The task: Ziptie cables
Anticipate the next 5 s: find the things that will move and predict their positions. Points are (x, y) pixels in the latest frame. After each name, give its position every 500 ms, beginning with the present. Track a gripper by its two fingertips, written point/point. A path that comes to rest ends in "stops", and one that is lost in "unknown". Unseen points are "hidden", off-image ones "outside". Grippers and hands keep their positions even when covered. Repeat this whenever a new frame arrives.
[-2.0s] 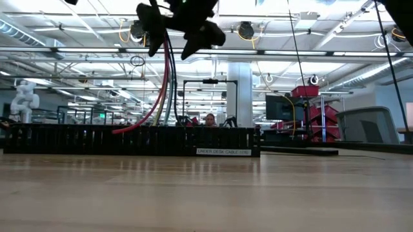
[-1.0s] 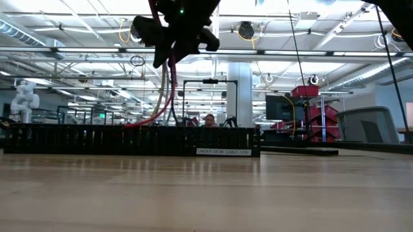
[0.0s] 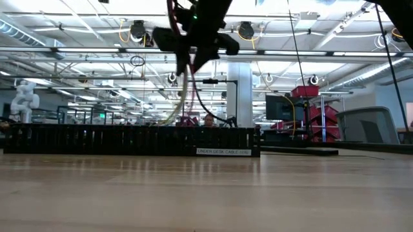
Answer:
bundle of multicolored cables: (185, 68) (223, 58) (225, 53) (227, 48) (227, 49) (217, 73) (206, 98) (199, 104) (192, 111) (185, 117) (181, 117)
robot's left gripper: outside outside outside outside (124, 21)/(126, 15) (113, 48)/(115, 43) (99, 87)/(103, 84) (90, 109)/(94, 107) (77, 112)/(80, 111) (64, 119)/(71, 118) (52, 117)/(59, 118)
robot's right gripper: (179, 72)/(191, 72) (224, 68)/(236, 65) (241, 57)/(253, 54) (244, 53)/(257, 52) (247, 54)/(261, 53) (250, 58)/(264, 57) (258, 74)/(272, 72) (260, 74)/(275, 71) (261, 74)/(275, 71) (263, 74)/(277, 71) (265, 74)/(279, 71)

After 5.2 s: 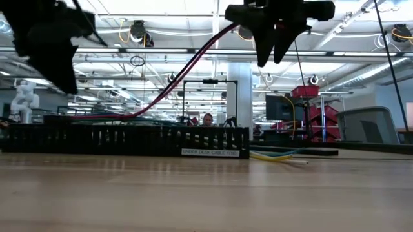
black slotted cable tray: (125, 140) (131, 140) (135, 140) (136, 140) (136, 140) (136, 140) (137, 140) (141, 140) stops
bundle of multicolored cables: (179, 117) (182, 118) (190, 128) (193, 134) (194, 134) (194, 134) (193, 134) (192, 134) stops
robot's left gripper: (70, 95)/(76, 95) (76, 56)/(72, 40) (80, 65)/(78, 53) (77, 68)/(78, 56) (59, 64)/(64, 52) (66, 128)/(66, 128) (73, 124)/(73, 124) (78, 99)/(78, 99) (89, 75)/(89, 75) (86, 45)/(86, 45) (85, 46)/(85, 46)
robot's right gripper: (263, 65)/(277, 62) (263, 57)/(275, 54) (346, 106)/(349, 98) outside outside (399, 129)/outside (381, 128)/(398, 130) (373, 127)/(389, 129) (355, 114)/(368, 121) (298, 79)/(307, 93) (245, 116)/(257, 124)

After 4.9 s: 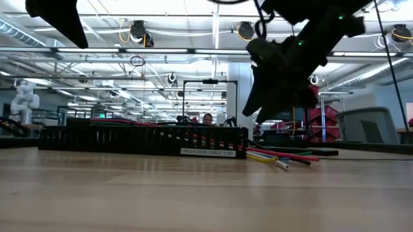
black slotted cable tray: (143, 140) (143, 140) (143, 140) (143, 140) (143, 140) (143, 140) (143, 140) (145, 138) (154, 135) (168, 135) (148, 135)
bundle of multicolored cables: (192, 137) (192, 137) (192, 137) (192, 137) (192, 137) (192, 137) (192, 137) (193, 136) (202, 135) (218, 136) (219, 139)
robot's left gripper: (86, 47)/(86, 47) (87, 46)/(87, 46) (87, 46)/(87, 46) (87, 46)/(87, 46) (87, 46)/(87, 46) (87, 46)/(87, 46) (87, 46)/(87, 46) (87, 46)/(87, 46) (89, 45)/(89, 45) (100, 40)/(100, 40) (111, 77)/(111, 77)
robot's right gripper: (245, 114)/(257, 122) (244, 136)/(257, 142) (241, 123)/(253, 131) (242, 128)/(253, 134) (241, 127)/(246, 130) (240, 127)/(249, 131) (235, 134)/(242, 138) (239, 137)/(244, 139) (242, 138)/(242, 138) (263, 146)/(263, 146) (288, 153)/(288, 153)

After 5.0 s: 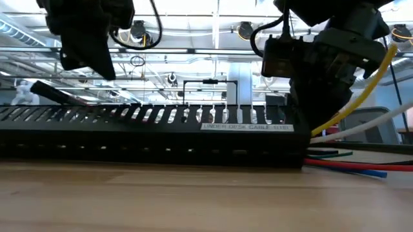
black slotted cable tray: (148, 135) (148, 138) (148, 140) (147, 142) (148, 142) (148, 142) (148, 142) (148, 142) (148, 142) (151, 142) (157, 144)
bundle of multicolored cables: (219, 139) (229, 141) (231, 143) (232, 144) (233, 144) (234, 144) (234, 144) (234, 144) (234, 144) (235, 145) (236, 148)
robot's left gripper: (111, 77)/(111, 77) (113, 66)/(113, 66) (113, 93)/(113, 93) (112, 94)/(112, 94) (111, 84)/(111, 84) (111, 84)/(111, 84) (145, 43)/(145, 43) (63, 80)/(63, 80) (27, 116)/(27, 116) (14, 134)/(14, 134) outside
robot's right gripper: (288, 153)/(288, 153) (289, 156)/(289, 156) (285, 155)/(283, 155) (284, 154)/(280, 154) (310, 164)/(300, 162) (334, 157)/(321, 155) (337, 117)/(329, 118) (315, 105)/(313, 106) (310, 105)/(310, 105) (306, 103)/(307, 104) (298, 96)/(299, 99)

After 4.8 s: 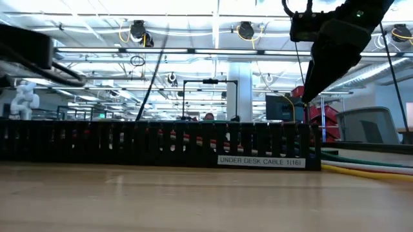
robot's left gripper: outside (81, 37)/(81, 37) (120, 77)/(120, 77) (65, 102)/(55, 94) (76, 123)/(72, 120) (70, 124)/(67, 121) (71, 140)/(68, 139) (75, 151)/(72, 150) (81, 150)/(81, 150) stops
robot's right gripper: (303, 101)/(304, 102) (311, 96)/(310, 102) (322, 90)/(322, 102) (333, 102)/(332, 113) (329, 100)/(327, 109) (327, 99)/(325, 108) (327, 99)/(325, 108) (324, 99)/(323, 107) (299, 105)/(304, 110) (306, 127)/(316, 136) (301, 145)/(308, 150)

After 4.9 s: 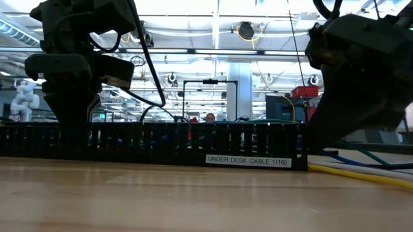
black slotted cable tray: (152, 144) (152, 144) (150, 143) (150, 143) (152, 143) (157, 143) (162, 143) (165, 144) (168, 144) (173, 145) (179, 145)
bundle of multicolored cables: (232, 146) (232, 146) (231, 145) (231, 145) (218, 145) (184, 144) (173, 143) (176, 144) (180, 145) (185, 145) (190, 146)
robot's left gripper: (81, 151)/(81, 151) (82, 151)/(82, 151) (82, 151)/(82, 151) (83, 150)/(83, 150) (70, 151)/(70, 151) (34, 146)/(34, 146) (41, 147)/(41, 147) (53, 148)/(52, 149) (43, 147)/(35, 150) (58, 133)/(45, 132) (63, 125)/(48, 125)
robot's right gripper: (299, 143)/(307, 150) (286, 147)/(294, 149) (279, 147)/(283, 147) (284, 150)/(285, 150) (295, 158)/(295, 158) (304, 165)/(304, 165) (306, 168)/(306, 168) (306, 167)/(306, 167) (307, 168)/(307, 167) (337, 144)/(327, 146) (405, 155)/(378, 156)

